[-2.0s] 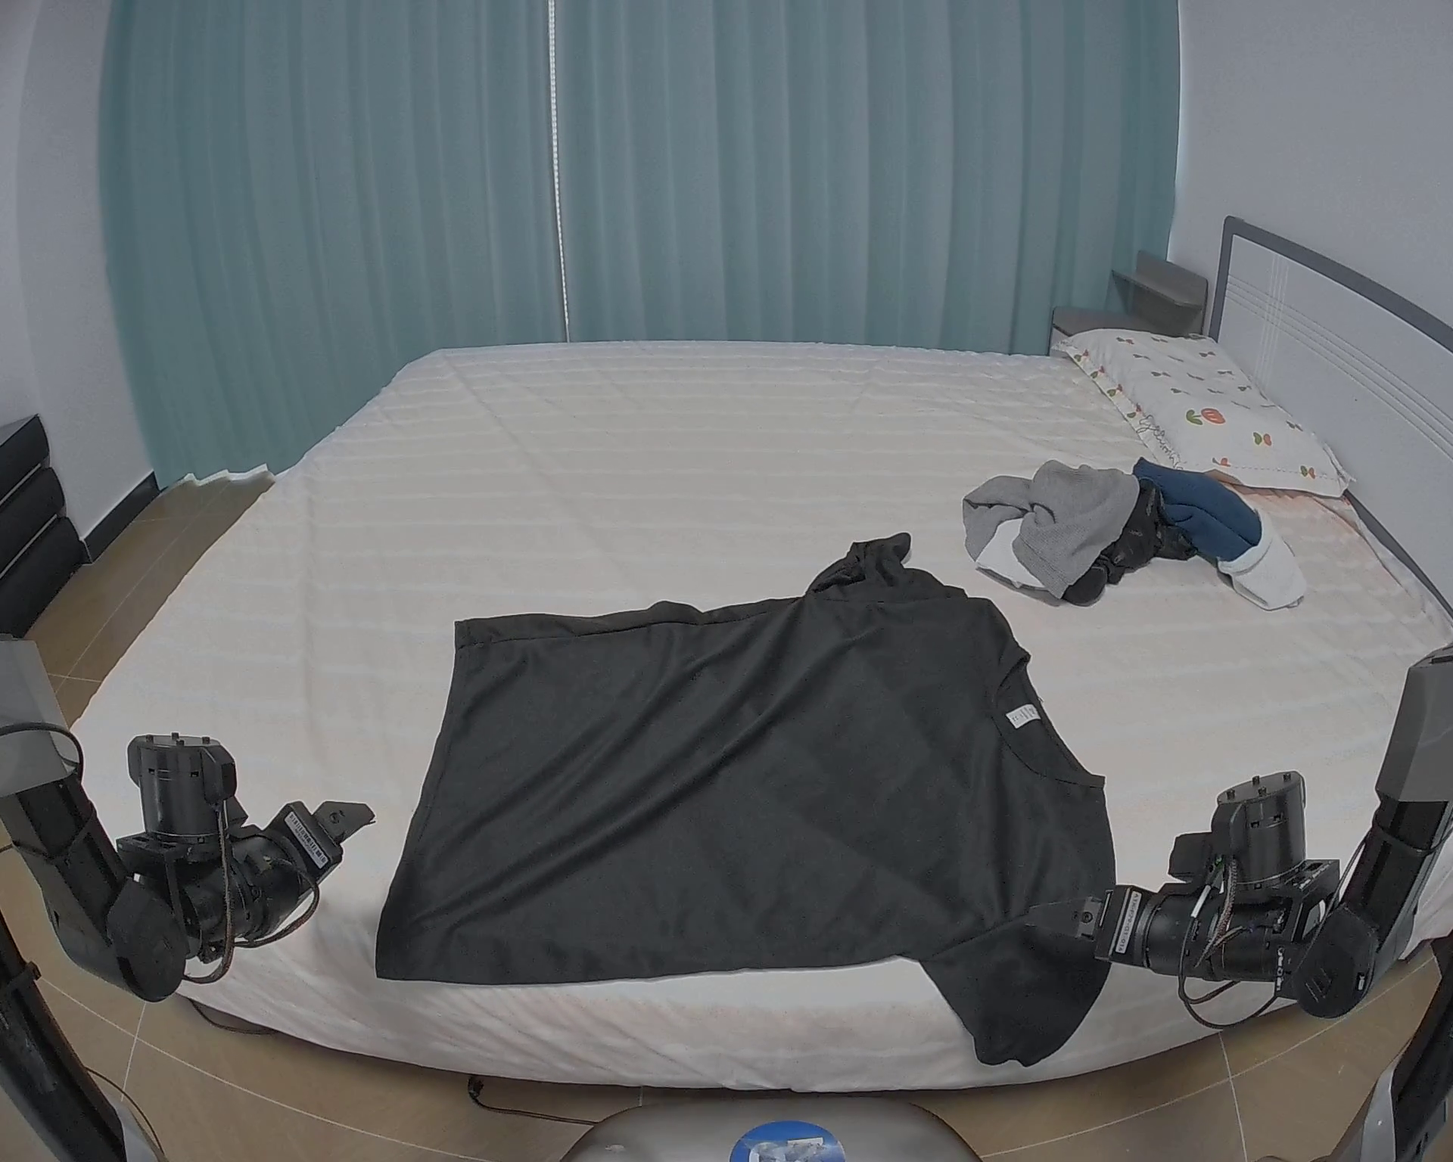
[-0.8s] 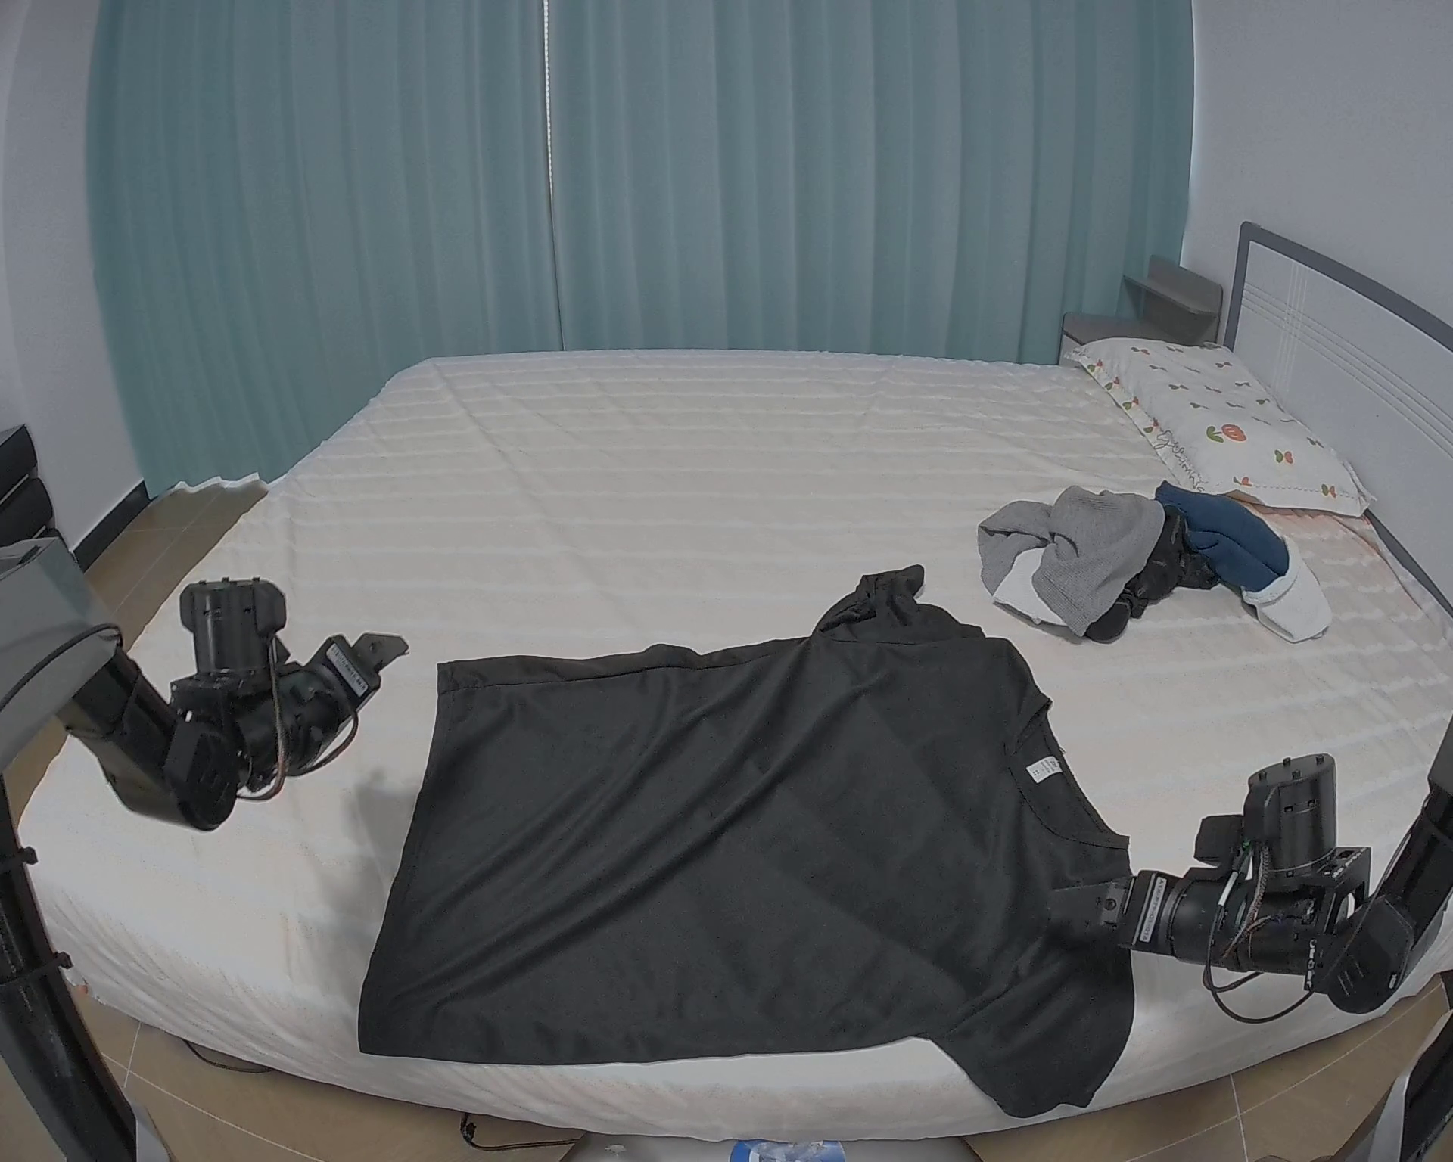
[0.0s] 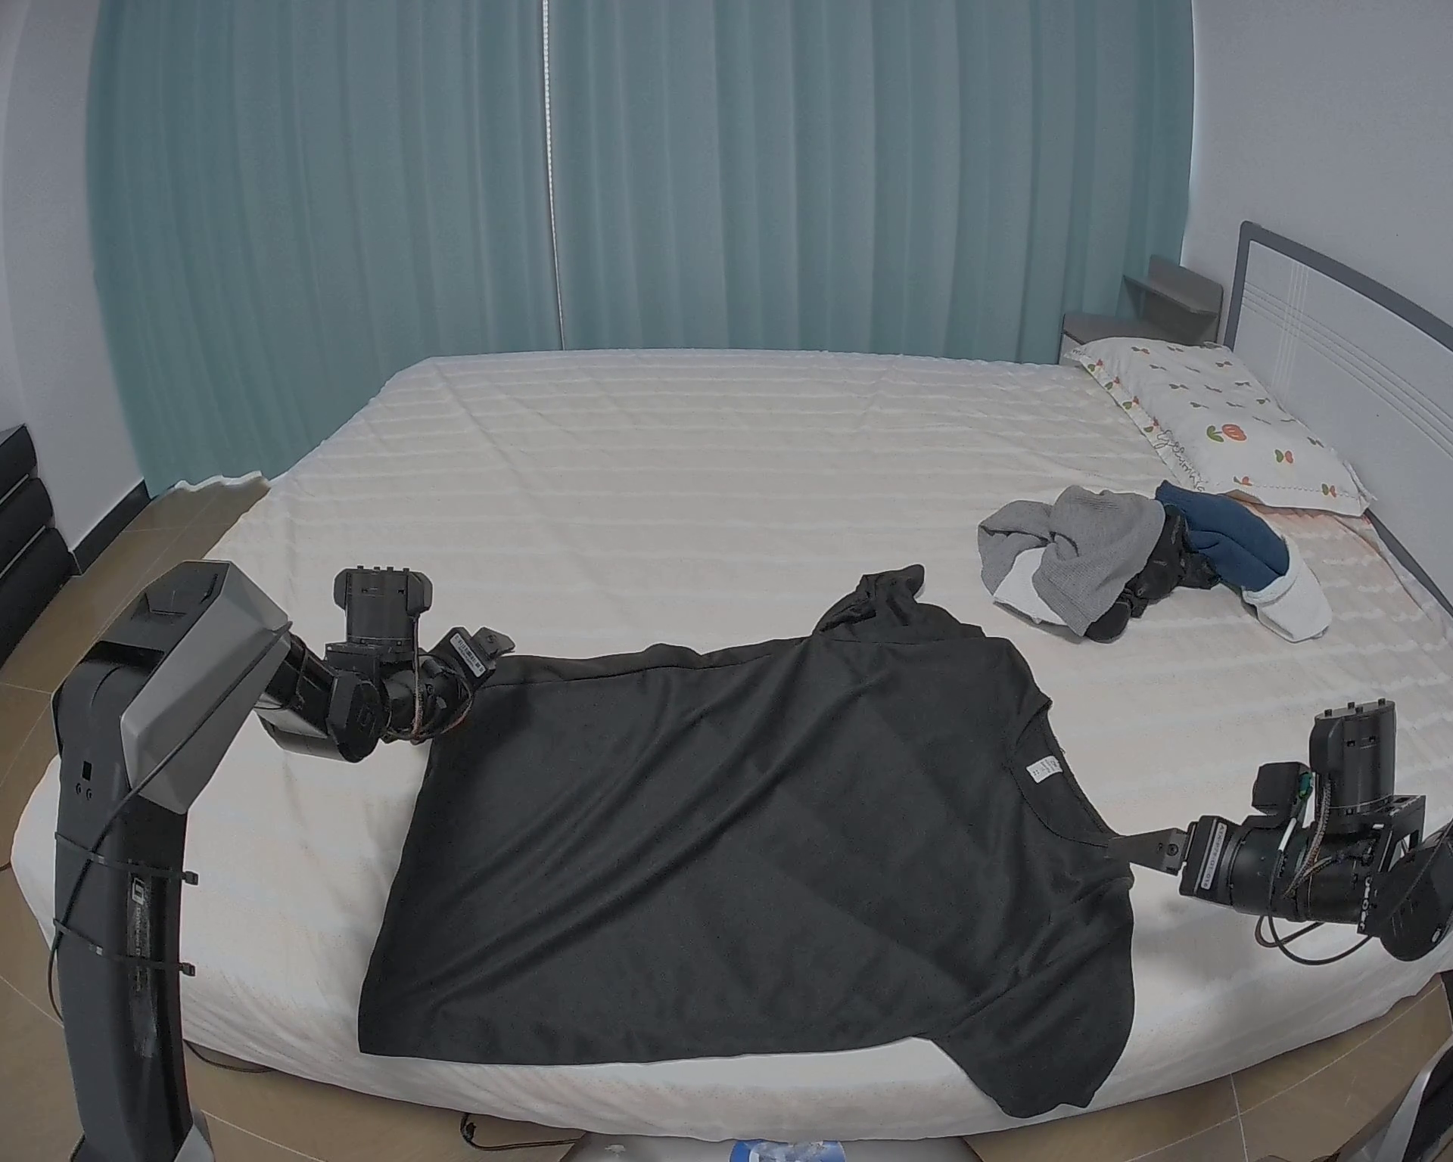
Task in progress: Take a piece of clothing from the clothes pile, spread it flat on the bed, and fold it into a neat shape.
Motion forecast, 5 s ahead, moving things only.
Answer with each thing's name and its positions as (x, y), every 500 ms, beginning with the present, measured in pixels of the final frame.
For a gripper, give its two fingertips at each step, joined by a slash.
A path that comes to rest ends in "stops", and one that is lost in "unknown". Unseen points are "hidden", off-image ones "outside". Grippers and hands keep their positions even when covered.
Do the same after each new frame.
robot's left gripper: (447, 708)/(509, 649) (427, 694)/(486, 634) (433, 701)/(487, 647) (449, 663)/(453, 660) (444, 672)/(451, 664) (430, 699)/(480, 638) (431, 693)/(480, 633) (457, 674)/(460, 670) (441, 651)/(443, 647) (425, 643)/(427, 639) (409, 639)/(412, 635)
robot's right gripper: (1115, 836)/(1188, 862) (1110, 840)/(1183, 866) (1105, 849)/(1178, 873) (1104, 851)/(1177, 876) (1101, 855)/(1175, 879) (1098, 860)/(1172, 883) (1089, 871)/(1164, 893) (1088, 872)/(1163, 894) (1087, 874)/(1163, 895) (1074, 890)/(1151, 909) (1070, 898)/(1148, 916)

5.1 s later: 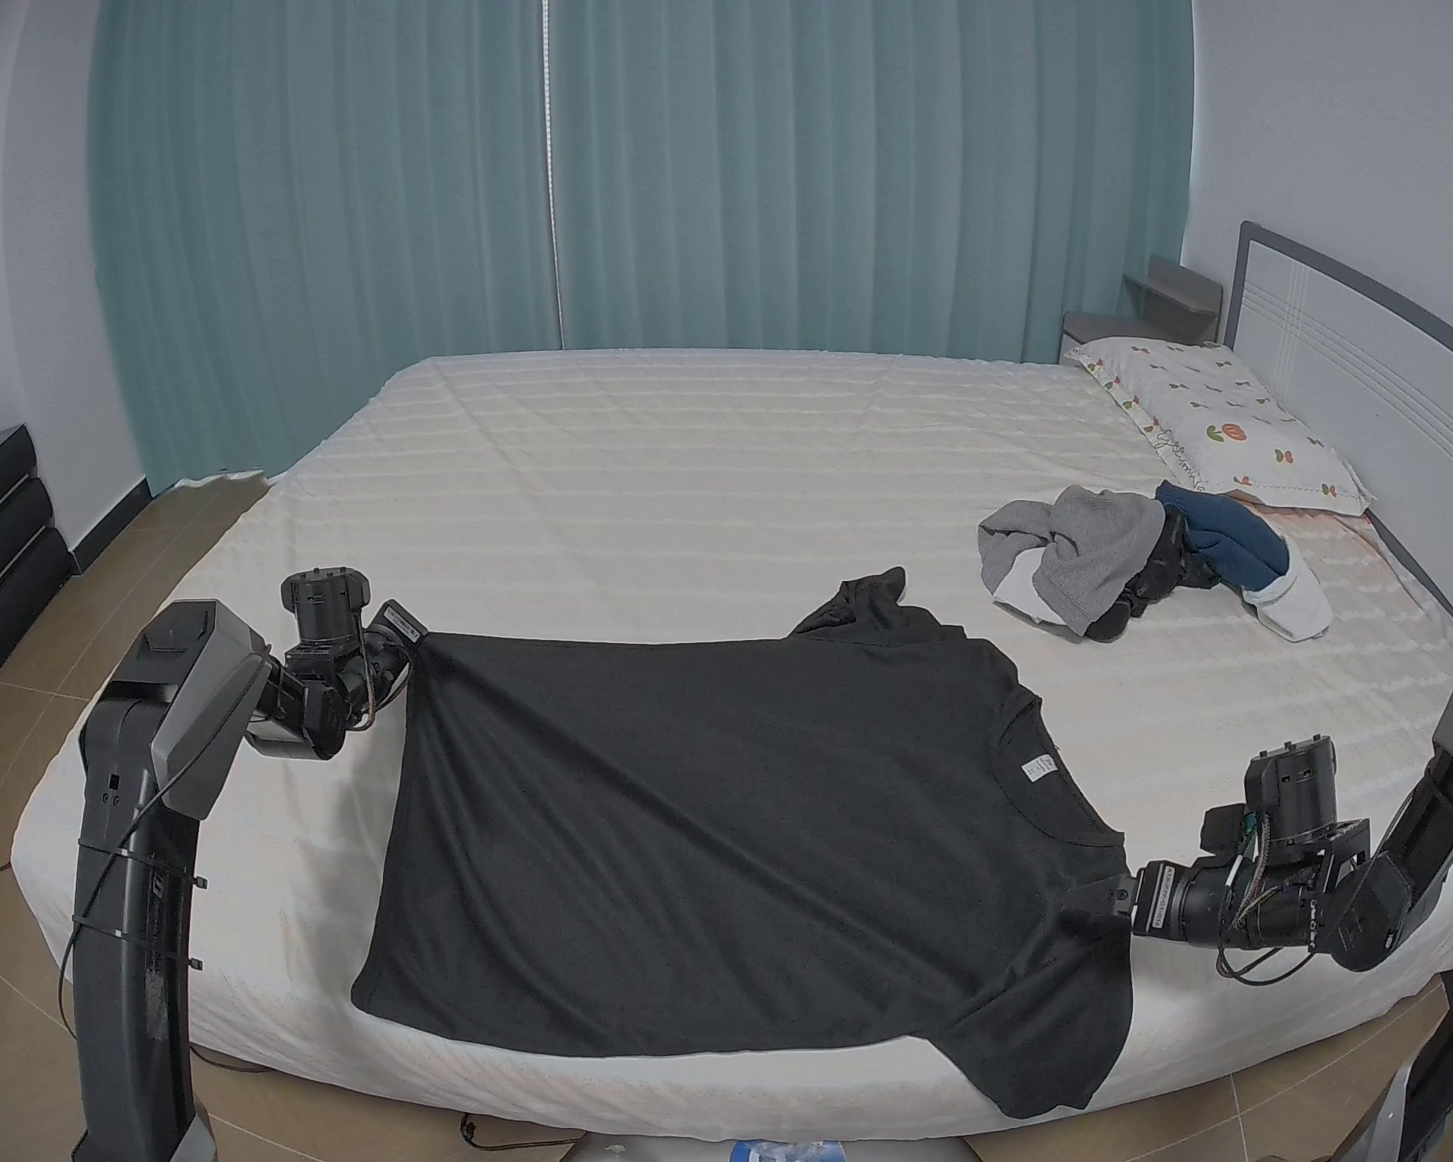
robot's left gripper: (405, 639)/(408, 634) (408, 645)/(410, 641) (409, 649)/(411, 645) (410, 662)/(413, 658) (410, 665)/(413, 661) (412, 650)/(414, 646) (412, 641)/(415, 637) (417, 633)/(419, 629) (418, 644)/(424, 635) (393, 674)/(435, 609) (385, 671)/(427, 599)
robot's right gripper: (1071, 884)/(1148, 904) (1078, 794)/(1149, 828) (1041, 659)/(1110, 701) (967, 625)/(1037, 660) (946, 630)/(1005, 659) (991, 612)/(995, 614) (1010, 601)/(1014, 604) (1020, 594)/(1023, 597) (1007, 602)/(1015, 608) (985, 588)/(1049, 628) (1037, 632)/(1106, 673)

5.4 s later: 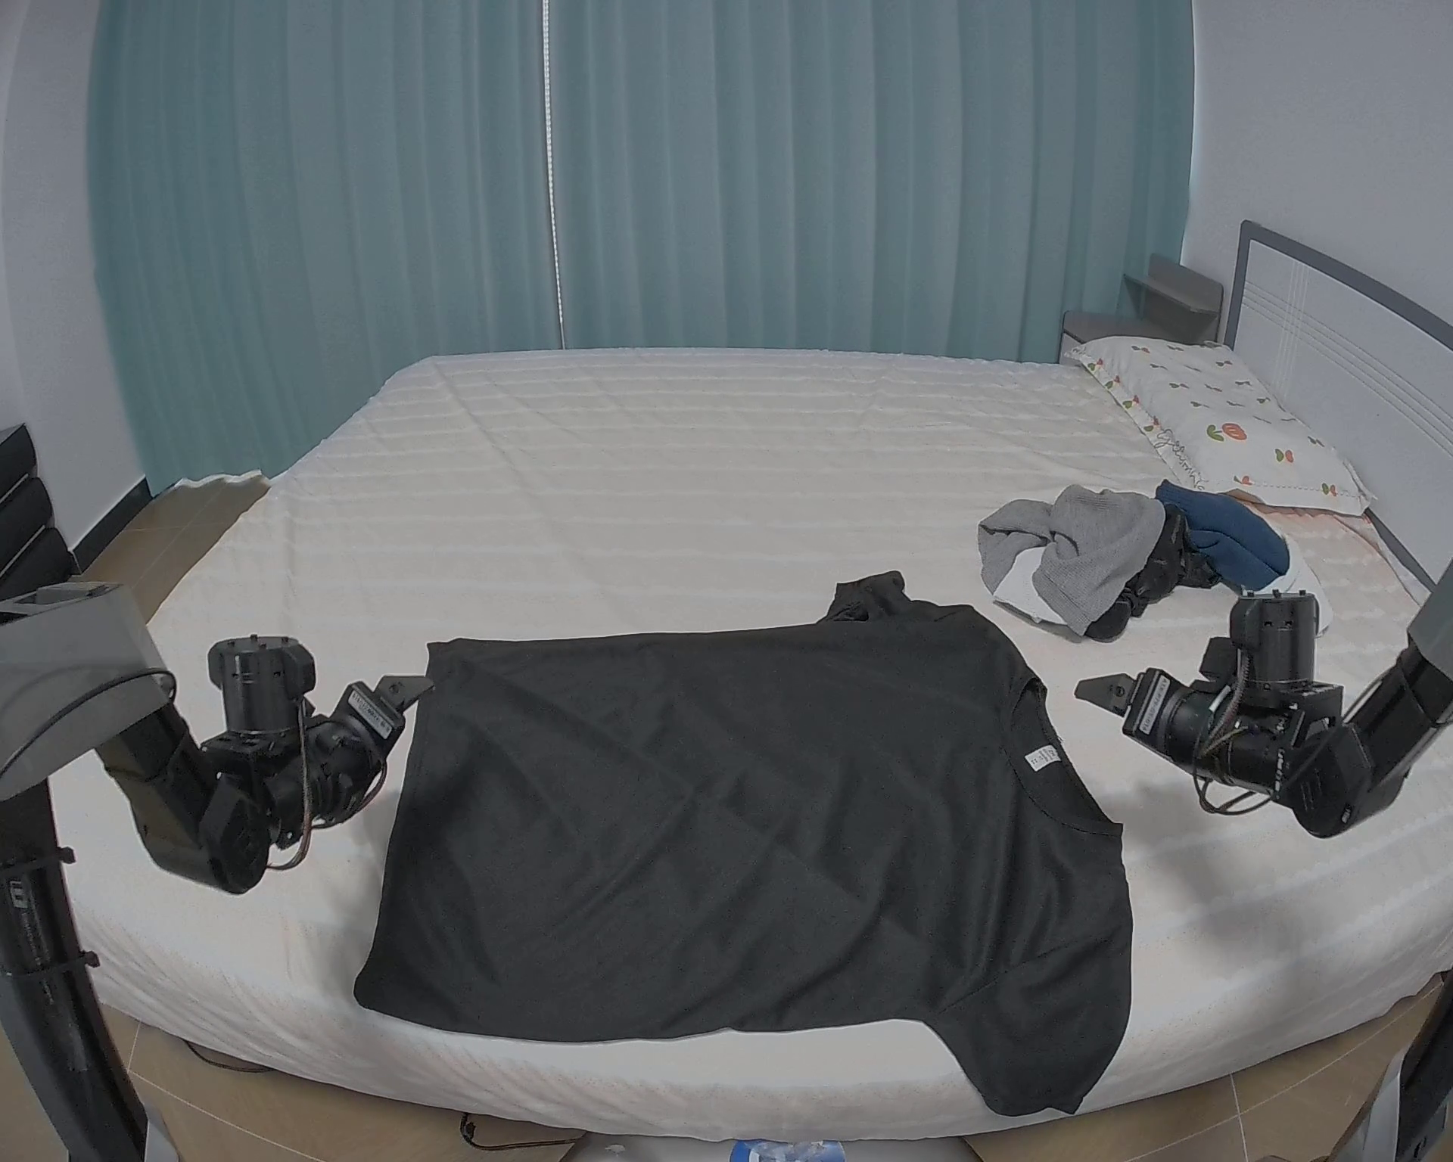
black T-shirt: (758, 826) (761, 792) (758, 751) stops
robot's left gripper: (376, 775)/(425, 697) (373, 931)/(426, 855) (375, 939)/(427, 860) (387, 926)/(439, 848) (403, 912)/(453, 832) (401, 910)/(450, 830) (405, 901)/(437, 850) (406, 883)/(409, 878) (406, 893)/(409, 888) (386, 870)/(389, 864) (385, 874)/(387, 870)
robot's right gripper: (1086, 684)/(1157, 729) (1108, 768)/(1169, 815) (1110, 781)/(1170, 827) (1108, 784)/(1168, 830) (1108, 783)/(1168, 829) (1108, 783)/(1169, 830) (1109, 785)/(1169, 831) (1104, 795)/(1164, 840) (1086, 812)/(1147, 855) (1061, 774)/(1123, 814) (1078, 756)/(1081, 758)

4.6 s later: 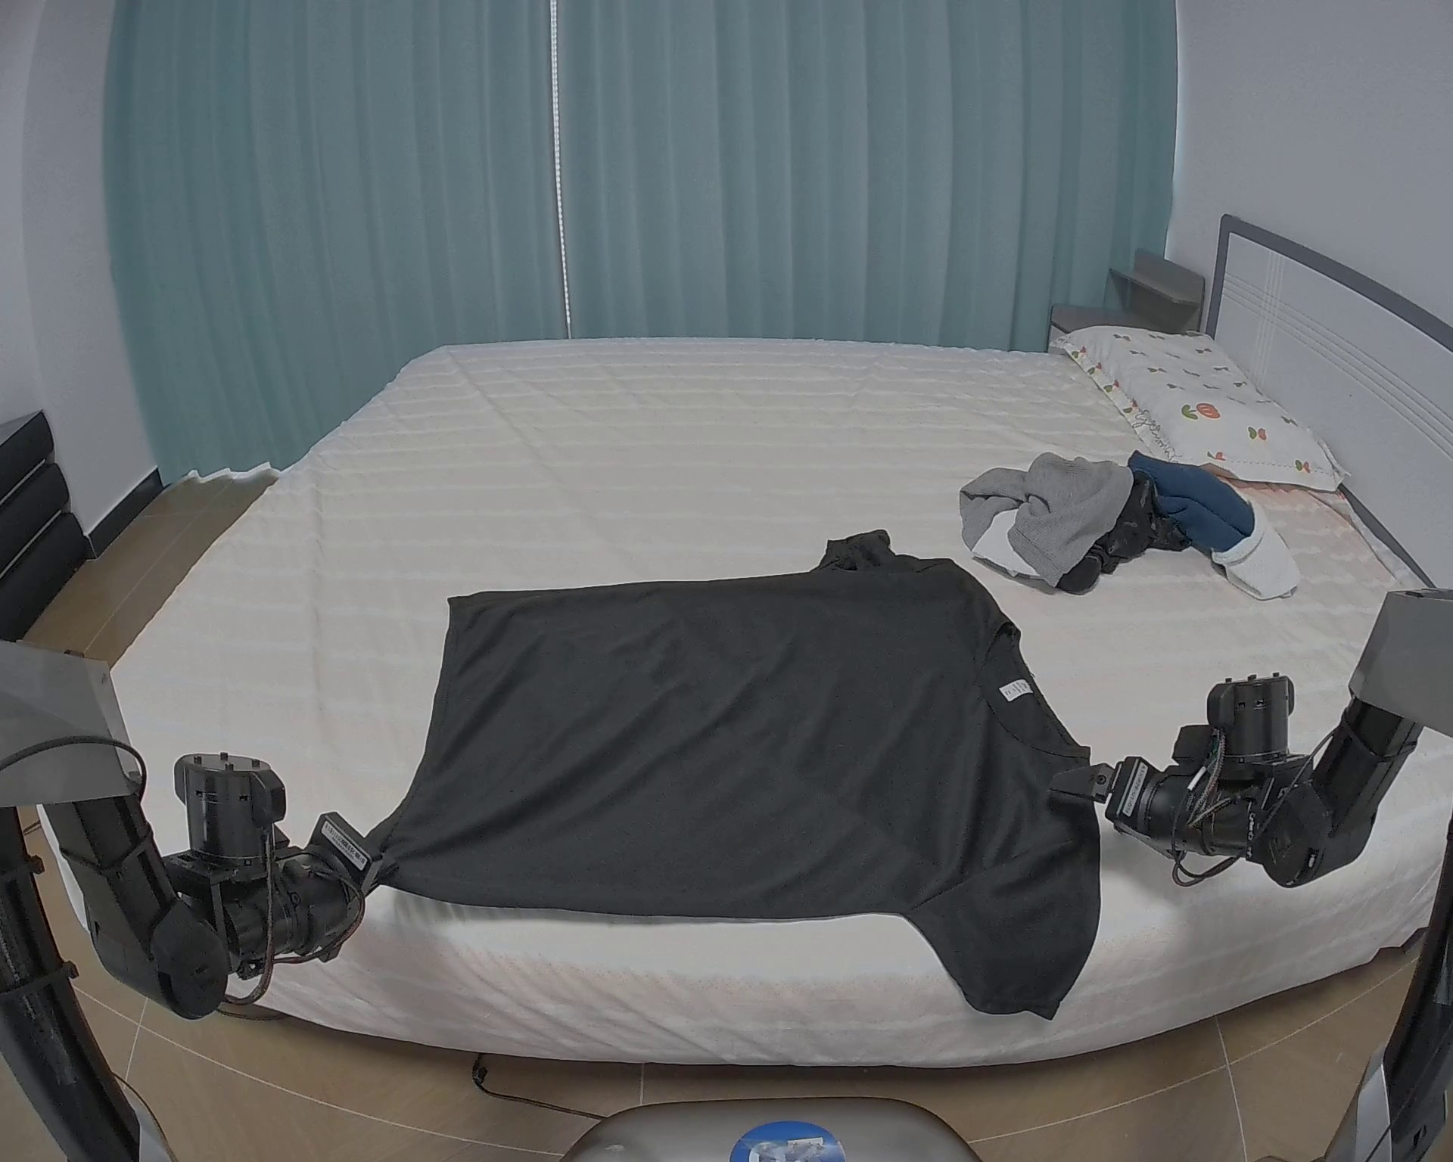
black T-shirt: (756, 747) (756, 744) (754, 742) (754, 744) (754, 744) (754, 744) (754, 744) (758, 746) (762, 768) (766, 794) (769, 810)
robot's left gripper: (385, 869)/(388, 864) (385, 875)/(387, 870) (385, 876)/(388, 871) (386, 879)/(389, 874) (385, 880)/(388, 875) (386, 878)/(389, 873) (386, 878)/(389, 874) (385, 882)/(387, 877) (377, 909)/(381, 905) (365, 940)/(369, 937) (356, 966)/(361, 964)
robot's right gripper: (1057, 772)/(1117, 812) (1077, 746)/(1080, 748) (1055, 719)/(1091, 744) (1072, 776)/(1125, 808) (1056, 845)/(1111, 858) (1029, 856)/(1085, 864) (1046, 863)/(1061, 865) (1088, 877)/(1091, 878) (1116, 921)/(1119, 922) (1134, 945)/(1137, 945) (1148, 956)/(1151, 956)

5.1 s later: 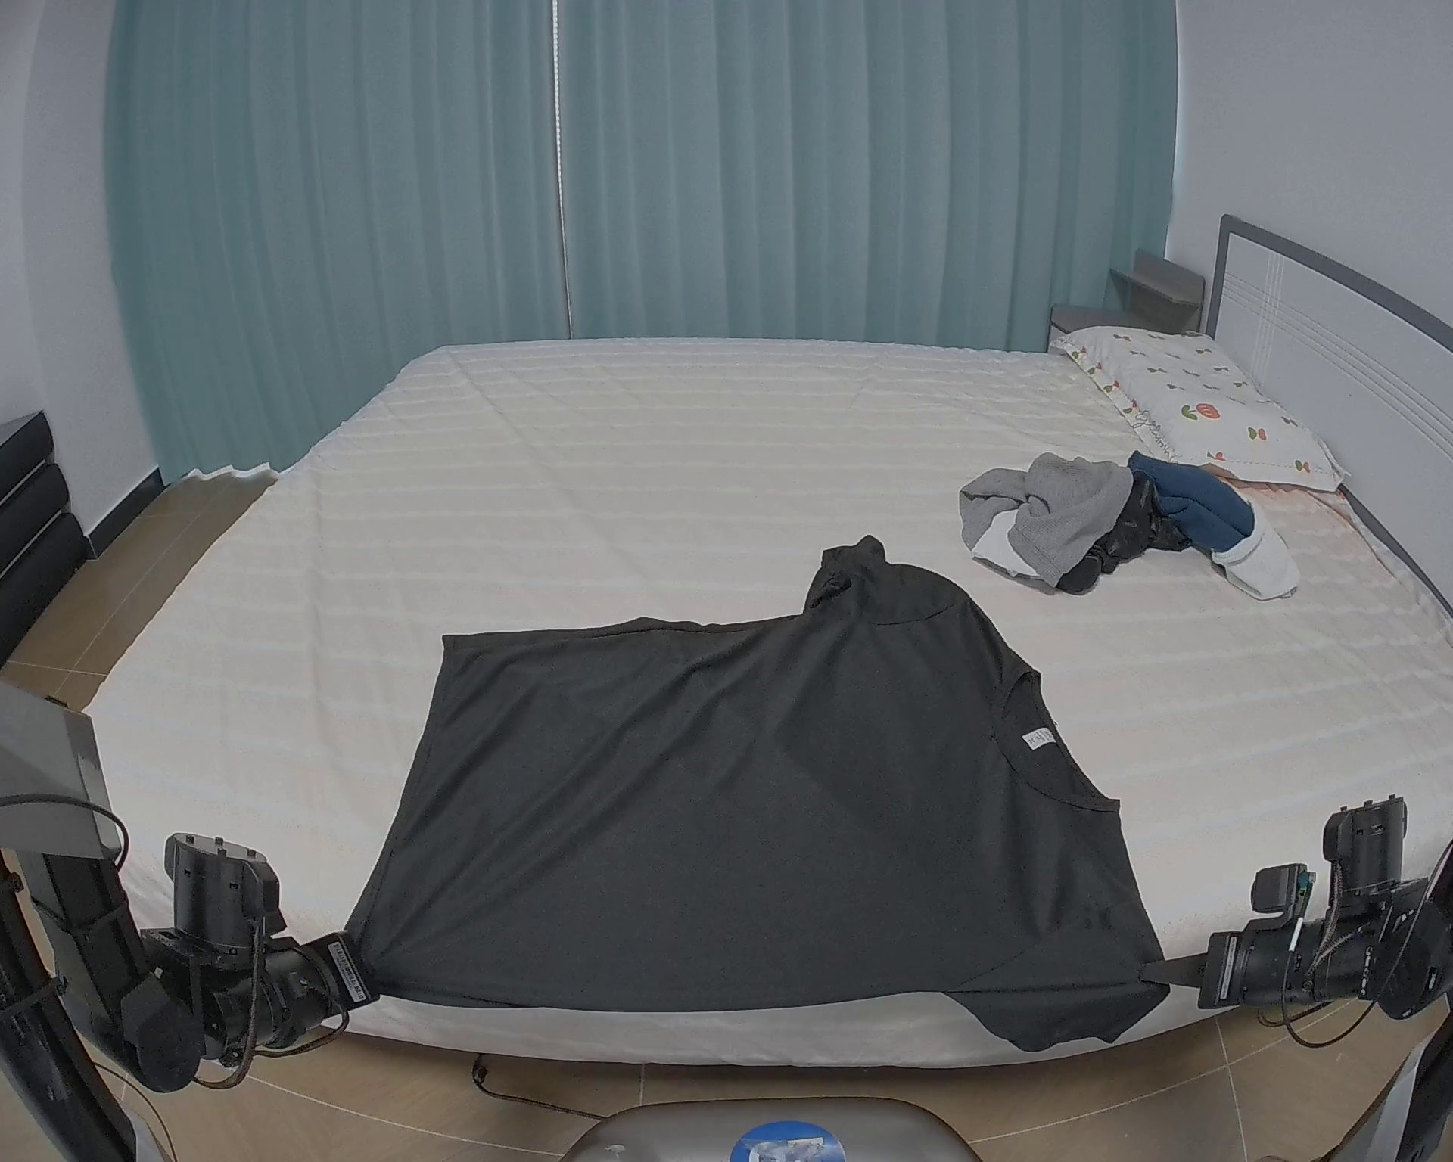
black T-shirt: (770, 812) (772, 825) (772, 793) (769, 768) (767, 763) (767, 762) (767, 761) (767, 760) (768, 767) (770, 798) (772, 824)
robot's left gripper: (356, 971)/(361, 969) (356, 985)/(362, 984) (355, 887)/(360, 885) (350, 843)/(355, 841) (362, 816)/(367, 813) (386, 793)/(391, 789) (403, 779)/(408, 775) (376, 802)/(443, 741) (357, 798)/(422, 731) (360, 803)/(426, 734) (417, 871)/(495, 805)
robot's right gripper: (1150, 962)/(1153, 962) (1161, 978)/(1164, 978) (1160, 871)/(1164, 871) (1144, 795)/(1147, 795) (1130, 766)/(1134, 767) (1110, 757)/(1113, 758) (1090, 757)/(1094, 758) (1057, 735)/(1114, 766) (1100, 704)/(1142, 769) stops

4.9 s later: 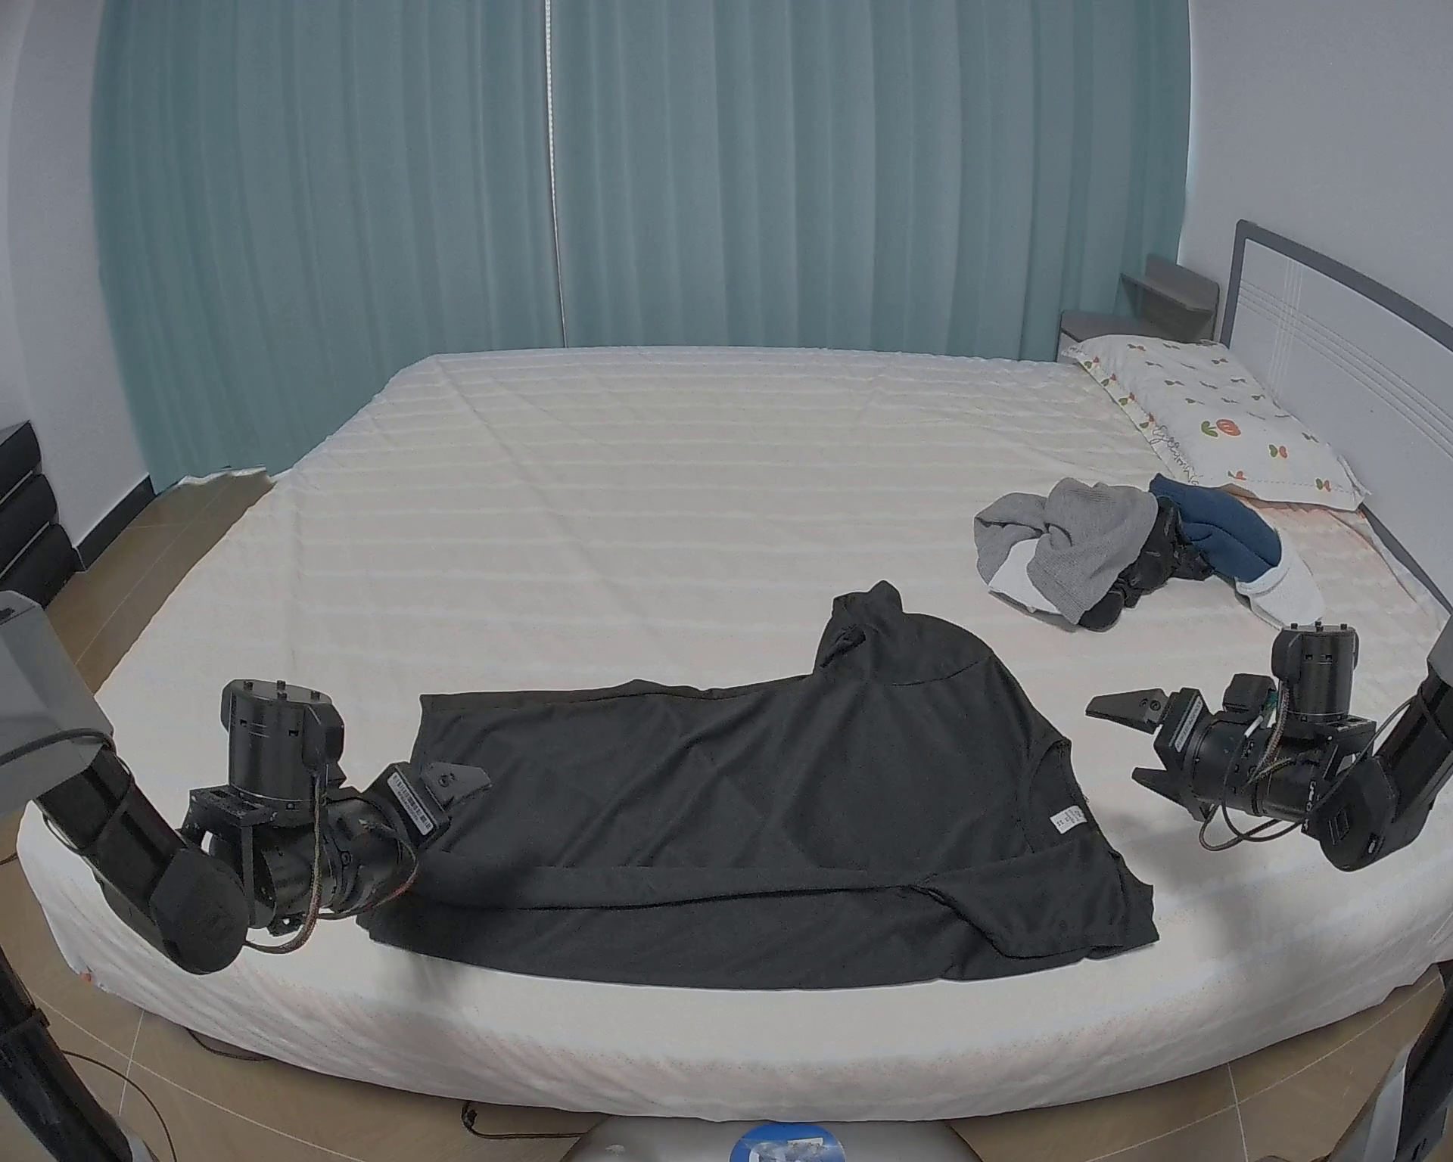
robot's left gripper: (409, 856)/(484, 788) (440, 896)/(523, 835) (449, 881)/(523, 814) (420, 790)/(466, 703) (390, 786)/(430, 697) (394, 805)/(436, 714) (400, 816)/(442, 725) (401, 810)/(444, 719) (411, 811)/(456, 721) (421, 816)/(470, 728) (396, 848)/(468, 782)
robot's right gripper: (1095, 698)/(1138, 764) (1087, 704)/(1132, 769) (1086, 705)/(1130, 769) (1079, 709)/(1125, 773) (980, 683)/(1035, 744) (844, 780)/(914, 834) (802, 854)/(879, 898) (786, 853)/(863, 897) (795, 789)/(865, 839) (811, 813)/(884, 860) (915, 763)/(987, 798)

